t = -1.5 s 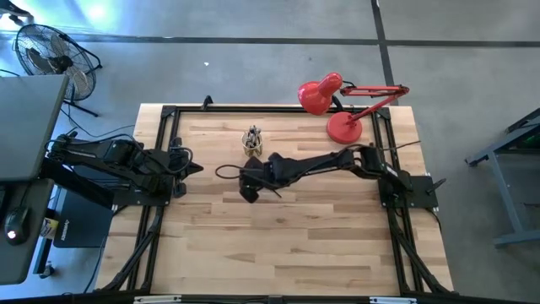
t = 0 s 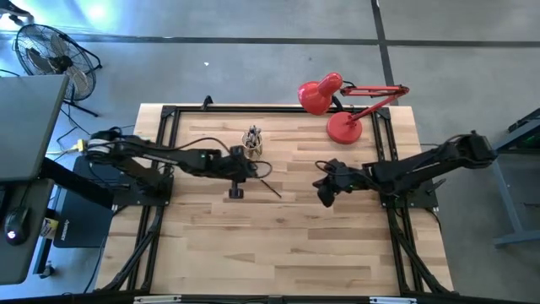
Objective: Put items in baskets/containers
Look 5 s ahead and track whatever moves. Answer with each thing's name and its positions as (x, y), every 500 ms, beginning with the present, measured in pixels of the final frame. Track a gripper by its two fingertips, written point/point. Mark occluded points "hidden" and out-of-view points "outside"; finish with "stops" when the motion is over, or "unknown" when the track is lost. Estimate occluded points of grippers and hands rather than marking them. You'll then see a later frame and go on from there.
robot's left gripper: (251, 173)/(251, 174) (261, 170)/(260, 177) (255, 166)/(253, 174) (258, 166)/(256, 174) (261, 169)/(259, 177) (263, 167)/(269, 174) (263, 175)/(270, 179) (268, 174)/(269, 175) (280, 182)/(280, 182) (281, 179)/(281, 179) (269, 180)/(269, 180)

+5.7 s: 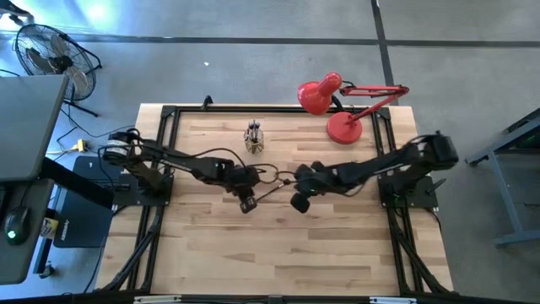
thin dark brush: (273, 191) (273, 191) (273, 191) (272, 190) (272, 186) (272, 183) (270, 183) (267, 182) (265, 183) (261, 185) (263, 180)
robot's left gripper: (254, 194)/(254, 194) (252, 198)/(252, 198) (254, 203)/(254, 203) (258, 204)/(258, 204) (259, 204)/(259, 204) (263, 194)/(263, 194) (271, 186)/(271, 186) (268, 182)/(269, 189) (263, 181)/(265, 188) (264, 190)/(264, 191) (265, 183)/(265, 184)
robot's right gripper: (292, 188)/(292, 188) (297, 179)/(297, 179) (299, 190)/(297, 183) (290, 189)/(288, 179) (290, 188)/(289, 187) (289, 183)/(289, 183) (288, 186)/(288, 186) (278, 184)/(278, 184) (273, 187)/(273, 187) (275, 187)/(274, 185) (300, 170)/(300, 160)

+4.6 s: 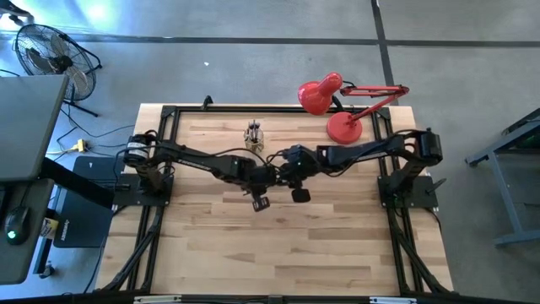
thin dark brush: (261, 185) (264, 179) (267, 172) (269, 168) (264, 169) (258, 171) (261, 158) (263, 146) (262, 125) (256, 130) (251, 135)
robot's left gripper: (264, 190)/(264, 190) (262, 183)/(262, 183) (273, 168)/(273, 169) (276, 170)/(276, 170) (266, 171)/(266, 171) (266, 171)/(266, 172) (264, 173)/(264, 178) (238, 150)/(241, 156) (216, 132)/(221, 137) stops
robot's right gripper: (277, 186)/(276, 183) (306, 168)/(306, 159) (298, 168)/(298, 162) (266, 165)/(269, 159) (261, 159)/(265, 154) (261, 158)/(261, 157) (261, 158)/(261, 158) (264, 139)/(264, 138) (265, 112)/(265, 112) (250, 119)/(250, 119) (251, 133)/(253, 131)

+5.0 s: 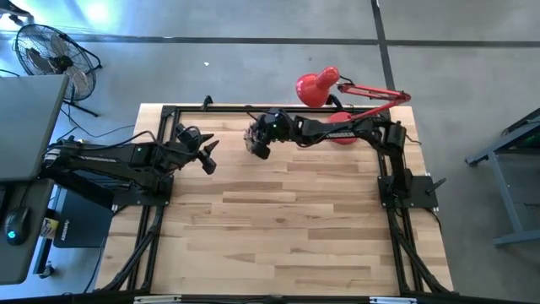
robot's left gripper: (214, 134)/(218, 140) (216, 137)/(220, 143) (220, 151)/(223, 157) (214, 178)/(213, 186) (211, 180)/(209, 187) (215, 171)/(214, 178) stops
robot's right gripper: (251, 133)/(253, 131) (251, 128)/(255, 120) (260, 141)/(261, 138) (257, 168)/(257, 167) (257, 169)/(257, 169) (259, 170)/(259, 170) (271, 177)/(271, 177) (299, 191)/(299, 191) (330, 189)/(330, 189) (342, 175)/(342, 175) (339, 178)/(339, 178)

